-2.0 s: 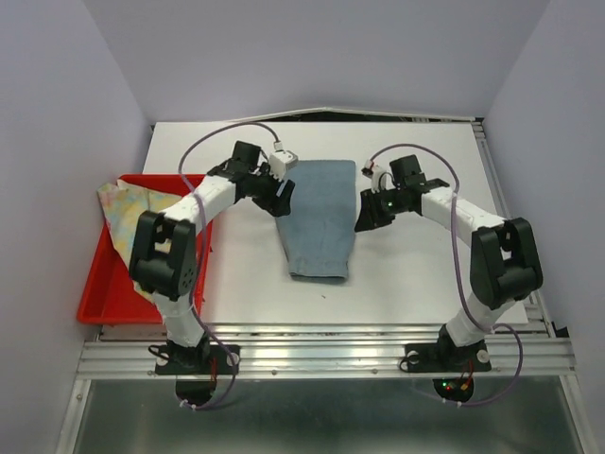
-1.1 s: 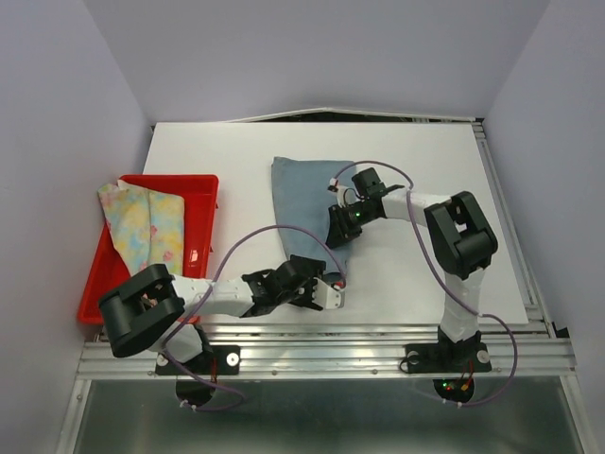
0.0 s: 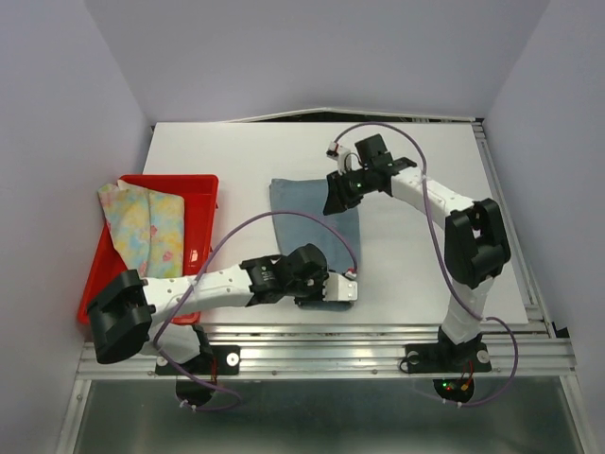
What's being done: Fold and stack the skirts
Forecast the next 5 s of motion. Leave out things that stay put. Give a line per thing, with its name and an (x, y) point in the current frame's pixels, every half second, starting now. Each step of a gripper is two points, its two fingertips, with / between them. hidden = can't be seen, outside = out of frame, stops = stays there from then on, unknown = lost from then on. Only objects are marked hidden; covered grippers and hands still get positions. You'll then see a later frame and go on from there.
blue denim skirt: (318, 238) (318, 238) (318, 238) (318, 240) (325, 256) (330, 258) (328, 254) (327, 248) stops
robot's left gripper: (319, 284)/(319, 289) (320, 281)/(318, 313) (324, 287)/(322, 310) (326, 296)/(326, 298) (338, 316)/(338, 319) (345, 280)/(345, 283) (330, 233)/(330, 236) (330, 220)/(330, 222) (328, 191)/(329, 221) (301, 195)/(317, 214) (316, 227)/(328, 227)
robot's right gripper: (323, 213)/(329, 210) (327, 232)/(332, 230) (329, 237)/(333, 235) (330, 237)/(334, 235) (328, 195)/(336, 191) (329, 216)/(331, 215) (328, 222)/(329, 221) (327, 223)/(329, 222) (327, 218)/(330, 216) (341, 159)/(351, 154) (334, 231)/(343, 237)

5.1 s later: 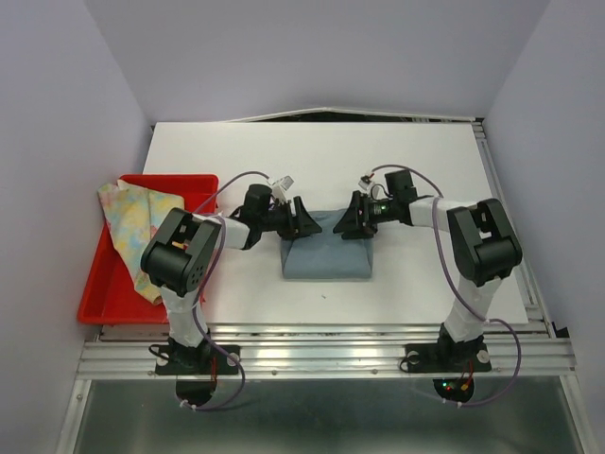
blue denim skirt: (327, 246) (336, 230) (337, 227) (370, 201) (396, 179) (411, 165) (423, 154) stops
pastel floral skirt: (146, 236) (146, 236) (146, 236) (146, 236) (146, 236) (146, 236) (146, 236) (146, 236) (146, 236) (152, 228) (182, 185)
robot's left gripper: (310, 231)/(322, 229) (298, 164)/(321, 168) (234, 160)/(264, 160) (238, 170)/(267, 169) (239, 166)/(266, 168) (235, 168)/(261, 170) (162, 127)/(194, 129) (141, 243)/(173, 254) (159, 263)/(185, 273) (172, 260)/(176, 261) (145, 171)/(145, 171)
robot's right gripper: (334, 230)/(342, 236) (342, 192)/(360, 191) (322, 230)/(348, 219) (343, 214)/(370, 208) (407, 176)/(433, 171) (412, 164)/(437, 157) (421, 141)/(448, 133) (397, 182)/(423, 172) (395, 191)/(419, 184) (396, 195)/(421, 187) (394, 185)/(418, 178)

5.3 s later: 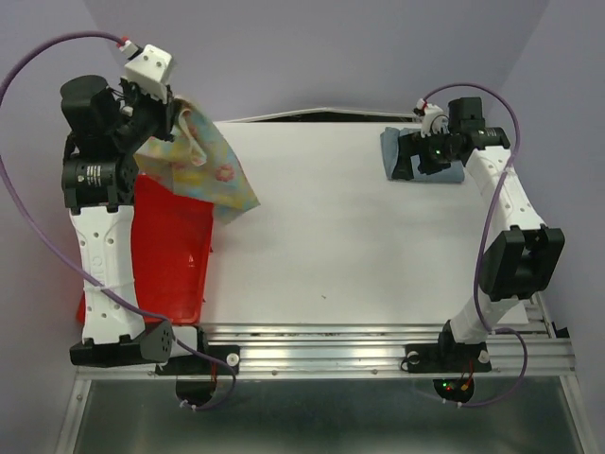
pastel floral skirt: (198, 163) (318, 213) (349, 231) (349, 232) (348, 230) (360, 216) (367, 214) (368, 211) (367, 207) (336, 214) (316, 212)
robot's left gripper: (181, 100)/(181, 100) (314, 175)/(314, 176) (296, 188)/(310, 202) (261, 220)/(279, 228) (268, 231)/(286, 237) (279, 213)/(279, 213) (283, 220)/(301, 241) (285, 211)/(295, 236) (302, 222)/(302, 222) (318, 206)/(318, 206) (333, 189)/(333, 189)
robot's right gripper: (393, 176)/(417, 168) (394, 188)/(416, 176) (385, 228)/(400, 218) (349, 262)/(361, 243) (350, 239)/(351, 238) (369, 193)/(369, 193) (369, 190)/(369, 190) (374, 177)/(374, 177) (370, 184)/(370, 184) (356, 171)/(371, 163) (383, 193)/(402, 178)

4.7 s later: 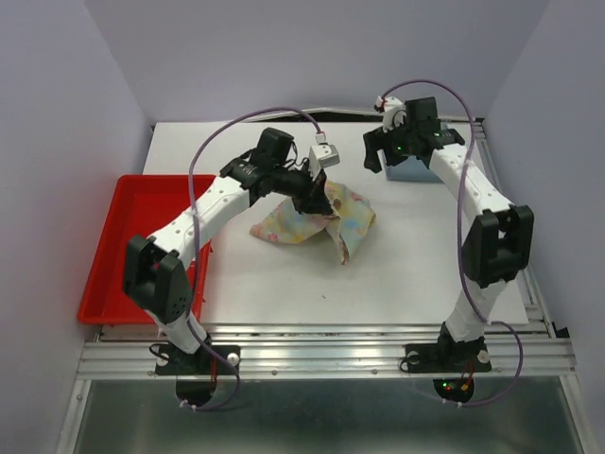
pastel floral skirt: (317, 219) (316, 207) (314, 211) (315, 213) (316, 212) (311, 200) (325, 174) (320, 116) (321, 192) (321, 207) (322, 208)
robot's left gripper: (332, 210)/(332, 210) (321, 176)/(321, 176) (310, 204)/(310, 204) (303, 218)/(303, 218) (299, 215)/(299, 215) (286, 204)/(286, 204) (270, 156)/(270, 156) (262, 84)/(262, 84) (250, 215)/(264, 241) (260, 216)/(271, 227) (263, 229)/(270, 234)
robot's right gripper: (366, 165)/(388, 153) (376, 226)/(390, 213) (356, 207)/(366, 193) (333, 230)/(343, 218) (344, 233)/(354, 223) (373, 193)/(373, 193) (400, 132)/(400, 132) (399, 73)/(399, 73) (397, 225)/(423, 205) (382, 223)/(391, 216) (373, 237)/(382, 231)

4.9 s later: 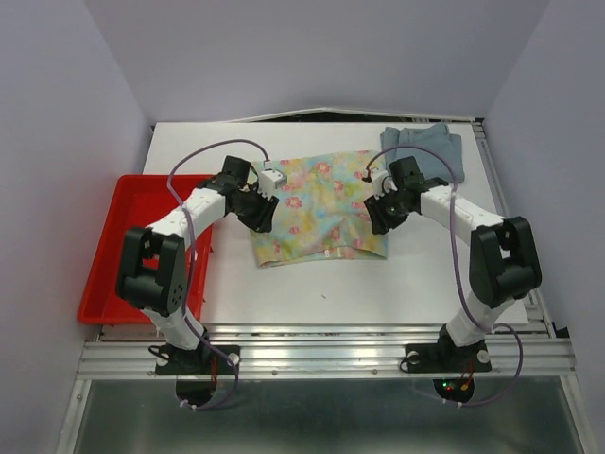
pastel floral skirt: (321, 207) (322, 215) (323, 227) (323, 227) (323, 227) (323, 226) (322, 230) (322, 236) (324, 236) (329, 233) (338, 236)
robot's left gripper: (264, 224)/(271, 230) (252, 246)/(259, 251) (257, 227)/(267, 237) (259, 248)/(270, 261) (252, 228)/(264, 239) (249, 226)/(261, 236) (246, 226)/(258, 235) (230, 223)/(248, 234) (246, 235)/(257, 241) (261, 206)/(268, 210) (273, 181)/(286, 190)
robot's right gripper: (373, 232)/(382, 226) (383, 258)/(388, 253) (356, 247)/(359, 241) (354, 282)/(359, 270) (345, 285)/(346, 271) (353, 269)/(353, 265) (336, 276)/(336, 276) (340, 296)/(343, 270) (371, 229)/(380, 218) (389, 250)/(395, 241) (362, 248)/(368, 236)

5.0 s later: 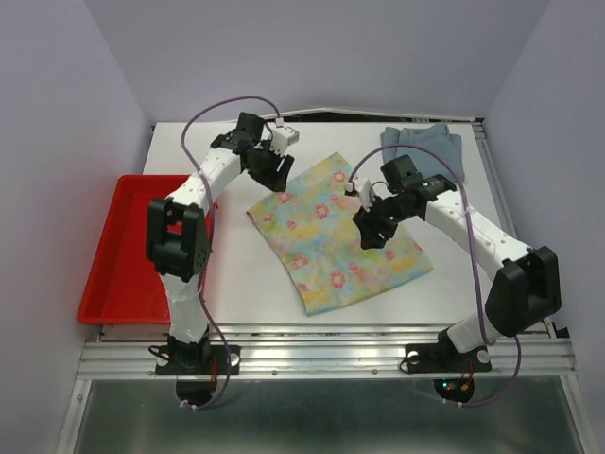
robot's left gripper: (273, 181)/(286, 190) (315, 287)/(315, 295) (299, 290)/(300, 297) (282, 203)/(291, 219) (263, 156)/(278, 171) (272, 172)/(285, 183) (270, 171)/(283, 181) (266, 173)/(280, 182) (269, 169)/(280, 178) (273, 181)/(283, 189) (272, 174)/(281, 181)
robot's right gripper: (362, 248)/(368, 236) (393, 255)/(400, 247) (398, 277)/(403, 269) (368, 281)/(373, 269) (370, 176)/(381, 163) (358, 171)/(368, 158) (348, 167)/(355, 152) (357, 170)/(358, 167) stops

